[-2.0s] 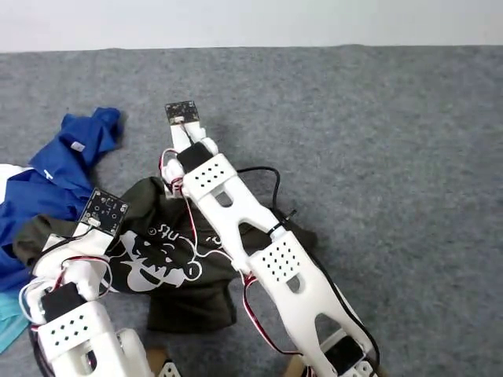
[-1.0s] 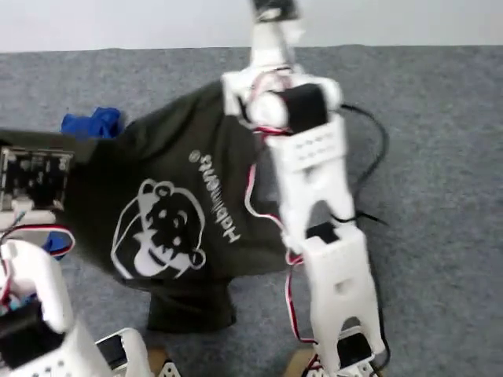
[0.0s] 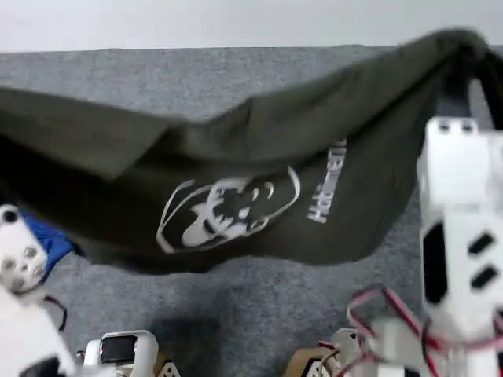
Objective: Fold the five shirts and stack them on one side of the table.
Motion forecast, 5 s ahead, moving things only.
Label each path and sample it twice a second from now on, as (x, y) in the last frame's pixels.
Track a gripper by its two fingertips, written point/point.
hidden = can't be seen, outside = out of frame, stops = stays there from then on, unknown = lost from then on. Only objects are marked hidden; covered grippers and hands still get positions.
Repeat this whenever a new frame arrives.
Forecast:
dark olive green T-shirt: (224, 161) (224, 247) (228, 236) (232, 224) (236, 212) (234, 206) (233, 201) (232, 201) (232, 221) (232, 226) (232, 226)
left gripper: outside outside outside outside (91, 93)/(99, 95) (97, 98)/(104, 102) (104, 104)/(109, 109) (110, 120)/(113, 126) (115, 176)/(116, 182) (120, 219)/(121, 225) (125, 242)/(126, 249)
right gripper: (461, 49)/(475, 48) (464, 159)/(478, 159) (436, 145)/(448, 145) (407, 131)/(418, 131) (379, 117)/(387, 118) (372, 121)/(380, 121) (365, 125)/(372, 125) (359, 138)/(366, 138) (357, 182)/(363, 182) (356, 205)/(362, 205) (355, 220)/(361, 219)

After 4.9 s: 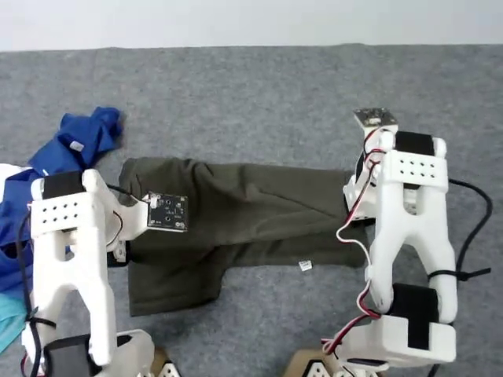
left gripper: (125, 241)/(126, 247) (126, 248)/(126, 254) (127, 256)/(127, 266) (128, 264)/(129, 280) (116, 260)/(122, 276) (102, 254)/(114, 268) (92, 258)/(109, 269) (93, 263)/(109, 272) stops
right gripper: (354, 220)/(361, 219) (356, 221)/(363, 220) (351, 225)/(362, 222) (343, 229)/(360, 224) (335, 222)/(353, 218) (327, 213)/(345, 210) (336, 213)/(351, 212) (337, 195)/(351, 194) (344, 193)/(358, 192) (329, 211)/(345, 208) (340, 233)/(354, 228)

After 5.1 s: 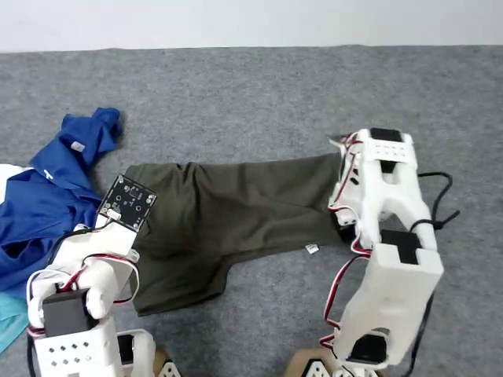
left gripper: (93, 263)/(109, 273) (93, 263)/(109, 273) (93, 263)/(109, 273) (93, 263)/(109, 273) (93, 263)/(109, 273) (114, 266)/(128, 278) (133, 260)/(145, 276) (175, 270)/(181, 291) (177, 276)/(180, 299) (179, 283)/(180, 307) (180, 288)/(180, 313)
right gripper: (343, 237)/(358, 232) (330, 250)/(344, 243) (333, 260)/(348, 253) (327, 245)/(342, 238) (320, 251)/(335, 243) (327, 246)/(343, 239) (341, 242)/(359, 233) (378, 247)/(397, 241) (387, 264)/(407, 259) (396, 281)/(417, 277) (404, 295)/(425, 291)

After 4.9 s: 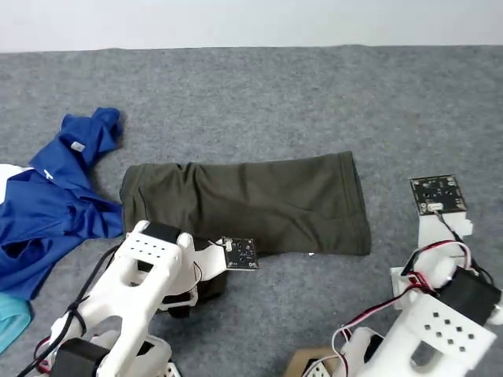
dark olive green T-shirt: (234, 223) (235, 222) (235, 222) (237, 219) (239, 216) (242, 212) (244, 208) stops
left gripper: (180, 288)/(180, 314) (180, 289)/(180, 307) (179, 290)/(180, 300) (178, 269)/(180, 276) (181, 252)/(183, 259) (184, 232)/(185, 239) (185, 214)/(188, 224) (182, 202)/(185, 218) (180, 195)/(184, 214) (183, 193)/(186, 214) (186, 189)/(190, 212)

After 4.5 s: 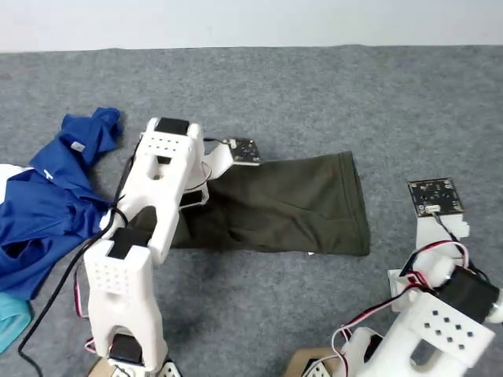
left gripper: (183, 193)/(186, 214) (186, 189)/(190, 212) (189, 185)/(193, 209) (190, 185)/(195, 211) (183, 202)/(189, 228) (177, 220)/(183, 245) (169, 218)/(174, 242) (150, 200)/(158, 222) (151, 198)/(160, 218) (149, 187)/(158, 208) (123, 163)/(138, 178)
right gripper: (402, 297)/(423, 294) (402, 297)/(423, 294) (402, 297)/(423, 294) (402, 297)/(423, 294) (402, 297)/(423, 294) (402, 297)/(423, 294) (402, 297)/(423, 294) (402, 297)/(423, 294) (402, 297)/(423, 294) (402, 297)/(423, 294) (398, 279)/(419, 276)

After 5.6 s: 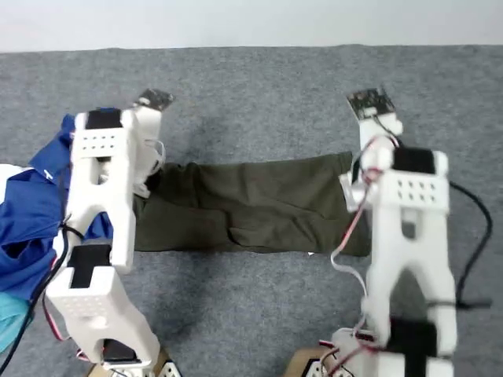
left gripper: (141, 176)/(156, 188) (150, 196)/(161, 206) (154, 205)/(163, 213) (154, 205)/(163, 213) (153, 200)/(163, 208) (150, 179)/(163, 190) (140, 163)/(156, 175) (102, 164)/(123, 172) (66, 199)/(89, 202) (57, 229)/(82, 231) (59, 231)/(83, 233)
right gripper: (354, 203)/(373, 199) (337, 177)/(353, 172) (329, 171)/(343, 167) (337, 168)/(350, 165) (344, 165)/(356, 162) (337, 158)/(351, 153) (338, 154)/(353, 150) (369, 167)/(386, 166) (370, 198)/(388, 198) (354, 220)/(372, 220) (349, 227)/(367, 229)

